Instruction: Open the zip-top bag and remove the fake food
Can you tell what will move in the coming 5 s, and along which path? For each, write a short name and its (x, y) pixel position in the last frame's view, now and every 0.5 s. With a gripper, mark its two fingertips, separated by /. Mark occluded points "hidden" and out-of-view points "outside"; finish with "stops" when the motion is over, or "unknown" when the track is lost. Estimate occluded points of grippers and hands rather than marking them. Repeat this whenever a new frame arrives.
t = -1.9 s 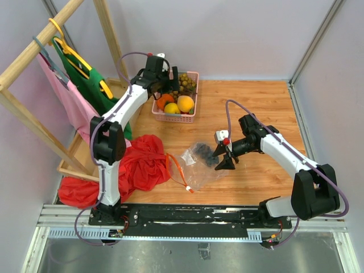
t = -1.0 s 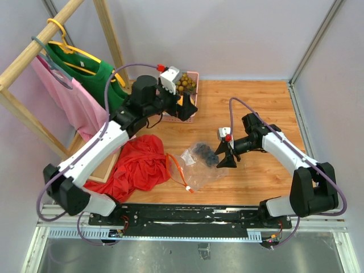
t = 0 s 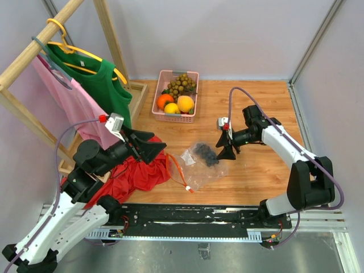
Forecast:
clear zip-top bag with orange zipper: (197, 166) (197, 166) (196, 167) (195, 168) (195, 168) (195, 169) (195, 169) (194, 169) (192, 168) (190, 168) (190, 169)
bunch of dark fake grapes: (207, 155) (207, 155) (206, 155) (204, 156) (203, 157) (203, 158) (204, 160) (202, 161) (199, 162) (197, 163) (196, 164)
robot's left gripper: (155, 134)/(166, 142) (167, 163)/(169, 163) (171, 174)/(171, 174) (176, 169)/(177, 169) (181, 170)/(182, 170) (186, 167)/(188, 165) (186, 165)/(190, 161) (191, 166)/(194, 164) (193, 167)/(197, 163) (191, 164)/(193, 163) (193, 170)/(193, 170)
robot's right gripper: (217, 158)/(216, 147) (217, 149)/(219, 142) (216, 147)/(216, 146) (212, 149)/(212, 148) (206, 152)/(207, 152) (201, 158)/(201, 157) (210, 156)/(211, 156) (207, 160)/(208, 159) (202, 163)/(202, 163) stops

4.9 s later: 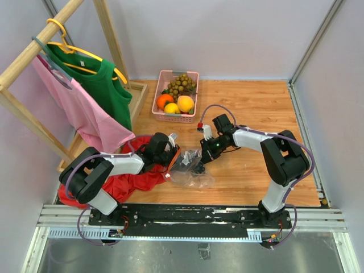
clear zip-top bag with orange zipper: (189, 169) (191, 170) (192, 167) (192, 167) (189, 167) (188, 167) (190, 164) (192, 162) (193, 162) (194, 164) (195, 165)
bunch of dark fake grapes: (196, 164) (196, 164) (196, 164) (196, 164) (193, 164) (192, 162) (192, 160) (192, 161) (190, 164) (188, 167) (186, 169)
robot's left gripper: (193, 169)/(193, 169) (193, 175)/(195, 174) (195, 172)/(204, 168) (198, 172)/(201, 170) (196, 169)/(197, 169) (194, 168)/(195, 168) (195, 165)/(195, 165) (195, 163)/(195, 163) (191, 166)/(192, 166) (186, 170)/(186, 170) (184, 172)/(184, 172)
robot's right gripper: (201, 163)/(201, 163) (201, 163)/(201, 163) (200, 164)/(200, 164) (199, 164)/(200, 164) (200, 159)/(201, 157) (207, 175)/(205, 160) (206, 173)/(205, 162) (202, 163)/(202, 163) (204, 160)/(204, 160) (208, 161)/(208, 160) (213, 159)/(213, 159)

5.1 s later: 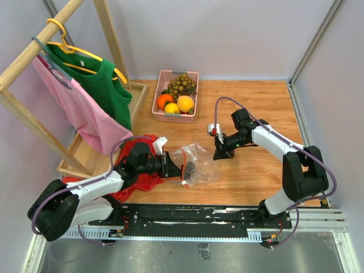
clear zip-top bag with orange zipper: (195, 165) (193, 167) (193, 167) (194, 167) (196, 169) (196, 171) (195, 172) (194, 172) (197, 174) stops
robot's left gripper: (183, 173)/(184, 173) (184, 173)/(184, 173) (185, 173)/(185, 173) (186, 174)/(187, 174) (188, 174)/(188, 174) (188, 175)/(188, 175) (183, 173)/(187, 172) (178, 170)/(185, 172) (176, 173)/(187, 175) (175, 173)/(188, 176) (182, 175)/(186, 175)
robot's right gripper: (214, 159)/(214, 158) (213, 164)/(212, 154) (211, 169)/(208, 150) (203, 165)/(196, 146) (198, 171)/(190, 154) (192, 168)/(190, 165) (192, 169)/(192, 169) (193, 171)/(192, 171) stops

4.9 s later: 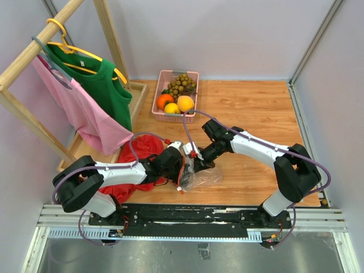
clear zip-top bag with orange zipper: (198, 173) (198, 172) (199, 170) (202, 167) (205, 163) (217, 152) (225, 147) (226, 146) (227, 145) (229, 135) (228, 133)
bunch of dark fake grapes: (185, 176) (183, 176) (181, 175) (179, 172) (178, 170) (180, 135) (181, 104) (175, 94) (173, 95) stops
pink shirt on a hanger: (84, 107) (84, 107) (84, 107) (84, 107) (84, 107) (83, 106) (83, 103) (87, 95) (87, 98) (84, 103) (81, 106)
robot's left gripper: (182, 175)/(186, 175) (180, 173)/(184, 173) (181, 168)/(183, 168) (180, 163)/(182, 162) (178, 165)/(179, 164) (177, 134)/(178, 134) (181, 100)/(184, 99) (173, 85)/(176, 84) (165, 85)/(183, 82) (183, 88)/(200, 88) (185, 102)/(196, 104)
robot's right gripper: (194, 172)/(194, 171) (201, 168)/(201, 167) (197, 174)/(197, 173) (199, 173)/(199, 172) (209, 162)/(209, 161) (223, 150)/(223, 149) (228, 145)/(229, 144) (229, 144)/(230, 143) (231, 143)/(231, 143) (233, 134)/(233, 133) (232, 117)/(239, 106)

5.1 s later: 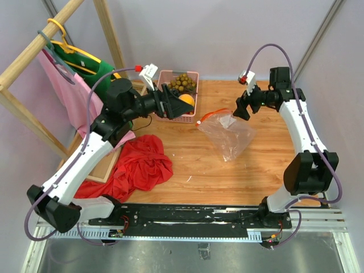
robot's left gripper: (182, 104)/(193, 106) (163, 95)/(176, 100) (137, 64)/(154, 68) (144, 67)/(162, 69) (149, 68)/(167, 70) (149, 67)/(169, 70) (153, 65)/(173, 67) (157, 70)/(176, 71) (160, 70)/(178, 72) stops
robot's right gripper: (234, 114)/(243, 100) (260, 93)/(279, 79) (272, 72)/(300, 61) (270, 86)/(298, 80) (268, 96)/(294, 88) (268, 100)/(293, 92) (269, 97)/(296, 91) (269, 96)/(296, 90) (270, 93)/(297, 86) (271, 90)/(298, 84) (271, 89)/(299, 83)

